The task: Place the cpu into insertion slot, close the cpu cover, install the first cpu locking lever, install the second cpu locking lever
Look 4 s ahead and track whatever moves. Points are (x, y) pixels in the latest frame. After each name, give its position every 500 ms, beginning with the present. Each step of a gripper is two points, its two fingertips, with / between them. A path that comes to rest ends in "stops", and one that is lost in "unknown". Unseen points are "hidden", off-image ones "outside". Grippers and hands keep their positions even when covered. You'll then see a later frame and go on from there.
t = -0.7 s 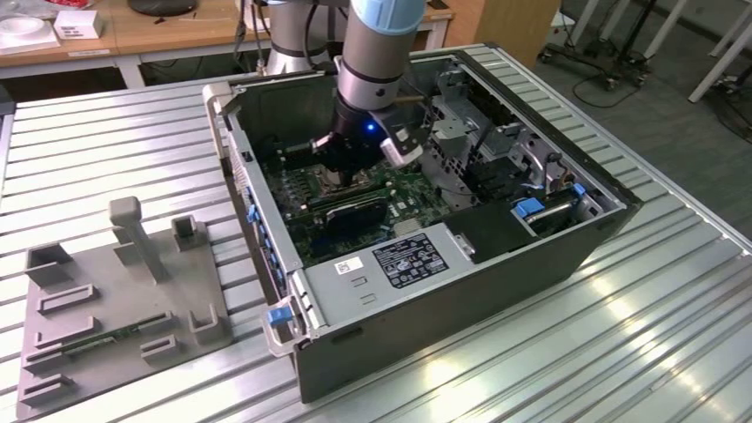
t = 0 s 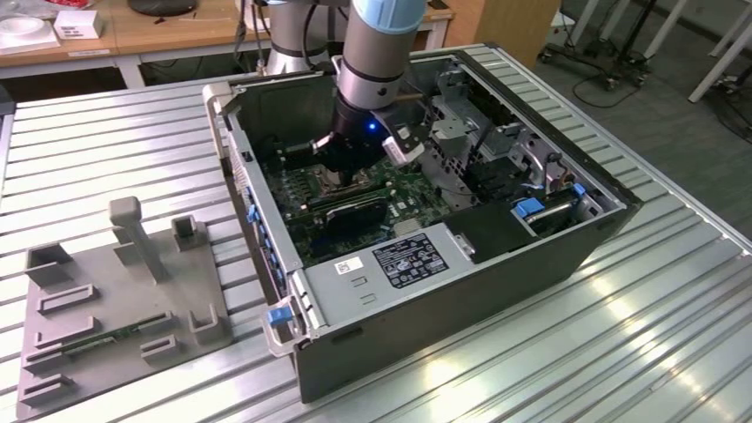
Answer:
gripper: (346, 183)/(346, 183) (346, 179)/(346, 179) (346, 173)/(345, 173) (345, 172)/(345, 172) (344, 171)/(344, 171) (343, 169)/(343, 169) stops

